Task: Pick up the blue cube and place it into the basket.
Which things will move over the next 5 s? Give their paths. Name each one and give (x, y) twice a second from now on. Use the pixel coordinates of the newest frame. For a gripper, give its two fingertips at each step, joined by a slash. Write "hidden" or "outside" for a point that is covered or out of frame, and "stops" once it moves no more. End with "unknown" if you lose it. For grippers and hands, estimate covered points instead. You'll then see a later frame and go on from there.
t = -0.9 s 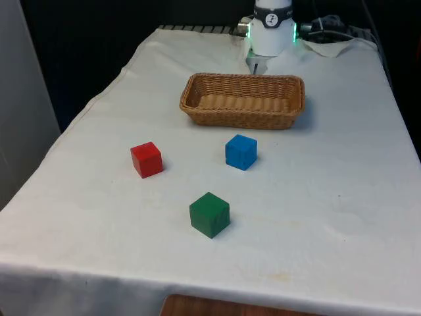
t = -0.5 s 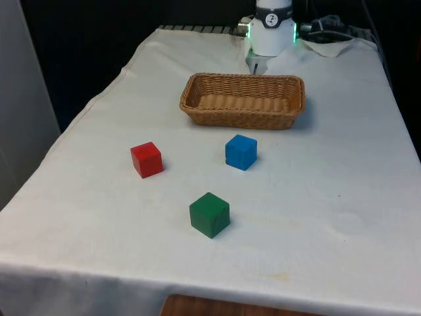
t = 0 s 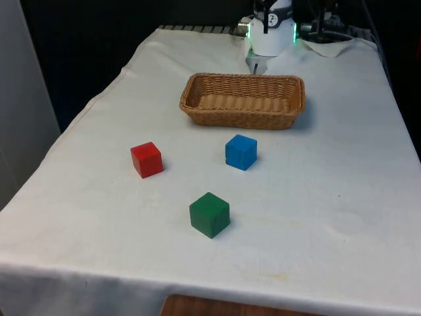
blue cube: (241, 152) (241, 152) (241, 152) (241, 152) (241, 152) (241, 152) (241, 152) (240, 147) (237, 139) (236, 124) (238, 95)
black two-finger gripper: (266, 33)/(320, 37) (256, 48)/(308, 53) (249, 66)/(298, 72) (241, 91)/(287, 98) (226, 115)/(270, 123) (218, 131)/(261, 140) (216, 142)/(257, 151) (218, 142)/(254, 151) (221, 137)/(250, 145) (223, 122)/(248, 130) (224, 94)/(251, 102)

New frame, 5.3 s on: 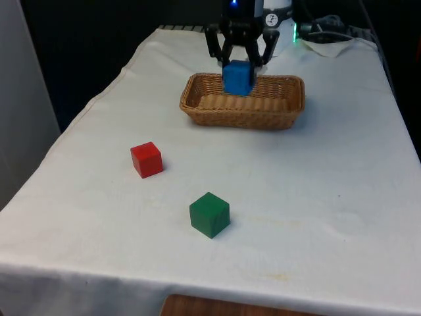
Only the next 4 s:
blue cube: (239, 78) (241, 69) (243, 63) (246, 56) (247, 60) (245, 75) (241, 92) (242, 96) (242, 97)
black two-finger gripper: (225, 77)/(252, 85) (228, 68)/(254, 75) (231, 63)/(256, 68) (234, 57)/(259, 61) (235, 62)/(259, 66) (234, 77)/(256, 81) (230, 93)/(253, 97) (226, 94)/(256, 99) (223, 87)/(260, 92)

